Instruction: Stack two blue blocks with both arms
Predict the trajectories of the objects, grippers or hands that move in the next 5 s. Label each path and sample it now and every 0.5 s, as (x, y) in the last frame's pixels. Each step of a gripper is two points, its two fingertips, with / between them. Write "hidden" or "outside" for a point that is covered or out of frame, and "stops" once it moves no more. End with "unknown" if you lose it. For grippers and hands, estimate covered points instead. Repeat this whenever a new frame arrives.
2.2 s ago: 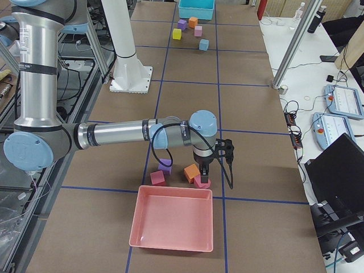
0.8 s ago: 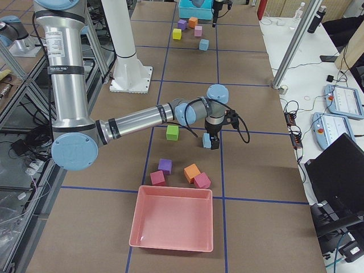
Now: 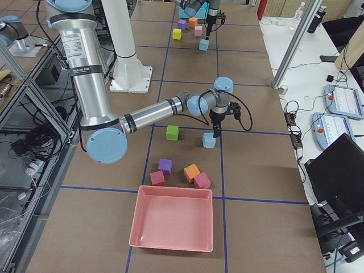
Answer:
robot's left gripper: (208, 34)/(206, 39) (208, 35)/(206, 40) (207, 35)/(204, 41) (207, 36)/(204, 42) (207, 37)/(204, 43) (207, 37)/(204, 43) (207, 37)/(204, 43) (207, 37)/(204, 43) (207, 37)/(204, 43) (207, 39)/(204, 44) (206, 41)/(203, 46)
robot's right gripper: (213, 123)/(215, 137) (216, 126)/(217, 139) (215, 128)/(216, 141) (215, 129)/(216, 142) (213, 129)/(214, 141) (212, 129)/(213, 142) (210, 131)/(212, 144) (209, 134)/(211, 147) stops

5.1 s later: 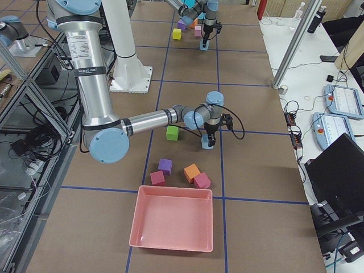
light blue block: (208, 142) (208, 138) (209, 121) (209, 103) (205, 84) (205, 80) stops
robot's left gripper: (206, 41)/(203, 47) (205, 43)/(204, 46) (206, 43)/(205, 47) (208, 44)/(208, 47) (209, 44)/(209, 48) (209, 45)/(209, 48) (209, 45)/(209, 48) (209, 45)/(209, 48) (209, 46)/(210, 49) (210, 54)/(211, 57) (207, 61)/(207, 65)
robot's right gripper: (208, 136)/(210, 146) (209, 134)/(211, 142) (212, 122)/(214, 130) (210, 99)/(210, 106) (207, 80)/(206, 86) (207, 75)/(206, 80) (206, 75)/(205, 81) (204, 76)/(204, 82) (207, 72)/(206, 81) (217, 71)/(216, 81) (222, 75)/(222, 86)

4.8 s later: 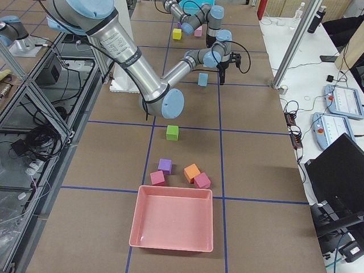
robot's left gripper: (208, 59)/(209, 63) (205, 65)/(205, 69) (202, 68)/(202, 72) (202, 69)/(201, 73) (202, 70)/(202, 74) (203, 70)/(203, 74) (203, 69)/(203, 74) (204, 67)/(204, 74) (210, 55)/(210, 62) (216, 33)/(215, 39) (222, 7)/(219, 13)
robot's right gripper: (221, 74)/(221, 84) (222, 78)/(223, 88) (222, 80)/(223, 91) (222, 82)/(223, 93) (222, 83)/(223, 94) (221, 84)/(222, 94) (222, 84)/(223, 95) (222, 84)/(223, 95) (223, 84)/(225, 96) (218, 99)/(221, 110) (219, 118)/(221, 132)

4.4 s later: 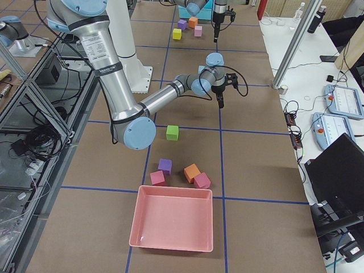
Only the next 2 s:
robot's left gripper: (216, 36)/(215, 42) (222, 11)/(219, 16) outside outside outside
robot's right gripper: (219, 96)/(221, 108) (219, 115)/(221, 129) (212, 145)/(215, 163) (198, 165)/(200, 185) (197, 167)/(198, 187)

